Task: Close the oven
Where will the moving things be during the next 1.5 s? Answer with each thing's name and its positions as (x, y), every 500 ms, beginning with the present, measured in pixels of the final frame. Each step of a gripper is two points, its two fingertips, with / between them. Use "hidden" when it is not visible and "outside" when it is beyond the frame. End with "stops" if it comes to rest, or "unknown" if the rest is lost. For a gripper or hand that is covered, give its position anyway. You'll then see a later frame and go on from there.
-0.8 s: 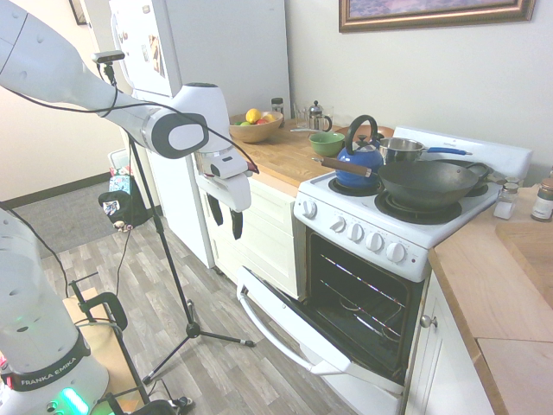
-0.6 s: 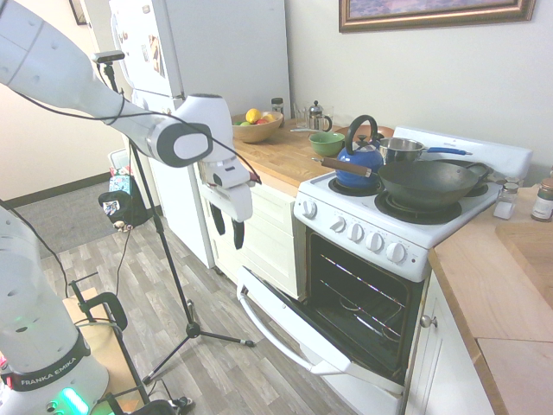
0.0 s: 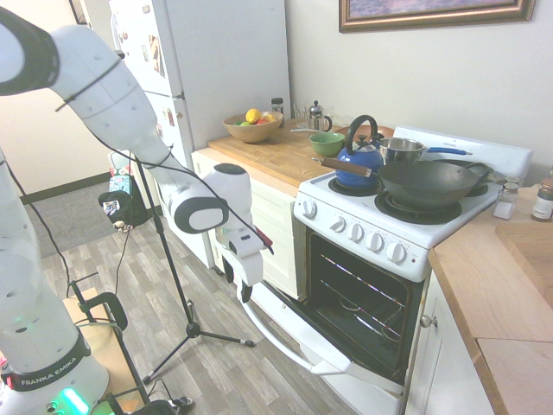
white oven door: (311, 334) (312, 333) (325, 328) (337, 322)
gripper: (245, 303)/(232, 284) (257, 324)/(242, 306) (275, 323)/(259, 307) (293, 290)/(275, 278)

